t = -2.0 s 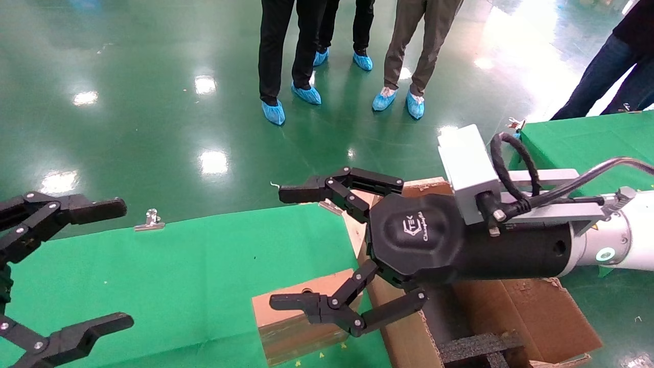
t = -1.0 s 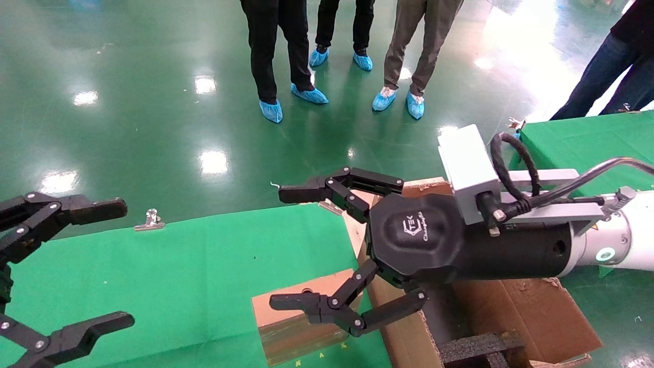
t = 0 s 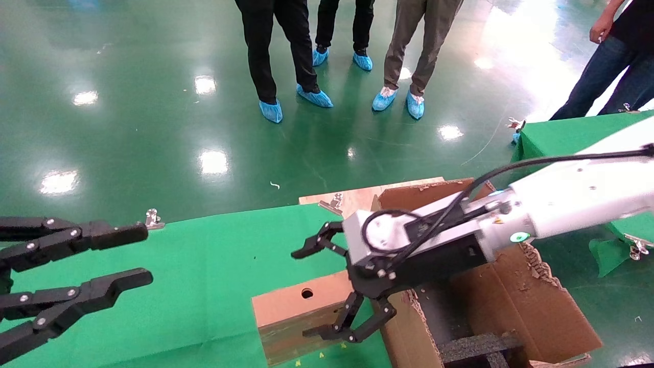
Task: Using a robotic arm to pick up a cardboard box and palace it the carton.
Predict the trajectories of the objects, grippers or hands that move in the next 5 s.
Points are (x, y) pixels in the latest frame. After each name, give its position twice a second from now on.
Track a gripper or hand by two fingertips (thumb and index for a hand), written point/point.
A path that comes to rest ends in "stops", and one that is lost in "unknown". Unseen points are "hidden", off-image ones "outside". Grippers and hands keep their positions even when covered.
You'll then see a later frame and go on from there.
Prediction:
small brown cardboard box: (307, 317) (307, 317) (307, 317) (307, 318) (307, 320) (309, 311) (309, 279) (332, 159) (380, 147) (469, 190) (482, 201)
robot's left gripper: (70, 296)/(66, 246) (74, 276)/(73, 261) (74, 271)/(74, 266) (74, 273)/(73, 264) (72, 288)/(69, 251) (60, 314)/(56, 234) (49, 330)/(45, 227) stops
robot's right gripper: (306, 327)/(296, 266) (321, 327)/(305, 276) (338, 323)/(316, 279) (338, 323)/(316, 281) (333, 320)/(316, 287) (326, 313)/(318, 297) (324, 257)/(319, 244) (342, 156)/(340, 144) (401, 135)/(400, 124) (485, 169)/(485, 160) (496, 186)/(497, 177)

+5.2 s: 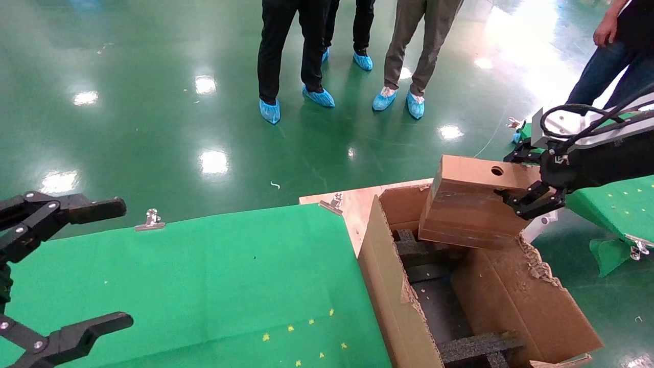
small brown cardboard box: (480, 202) (480, 230) (493, 247) (491, 246) (487, 239) (508, 240) (516, 247) (509, 257) (499, 267) (492, 274) (489, 282)
robot's right gripper: (496, 184)/(497, 176) (497, 201)/(500, 195) (505, 219)/(510, 215) (505, 213)/(510, 209) (505, 219)/(511, 216) (523, 223)/(531, 221) (529, 231)/(537, 230) (519, 241)/(527, 239) (507, 249)/(515, 247) (495, 262)/(502, 261) (489, 277)/(496, 275)

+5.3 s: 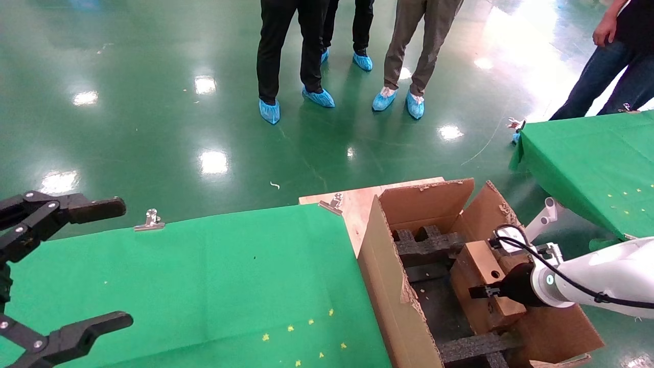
small brown cardboard box: (486, 286) (486, 289) (482, 288) (473, 297) stops
hand of person in beige shirt on the left: outside outside outside outside outside outside outside (357, 35)/(355, 42) (366, 43)/(364, 49) (381, 46)/(378, 52) (383, 45)/(380, 51)
robot's right gripper: (487, 284)/(494, 283) (486, 289)/(493, 287) (484, 284)/(498, 281) (473, 260)/(499, 254) (427, 184)/(460, 180) (388, 144)/(421, 148) (374, 156)/(406, 157) (335, 189)/(364, 177) (300, 223)/(323, 194) (276, 262)/(289, 205) (275, 299)/(277, 210)

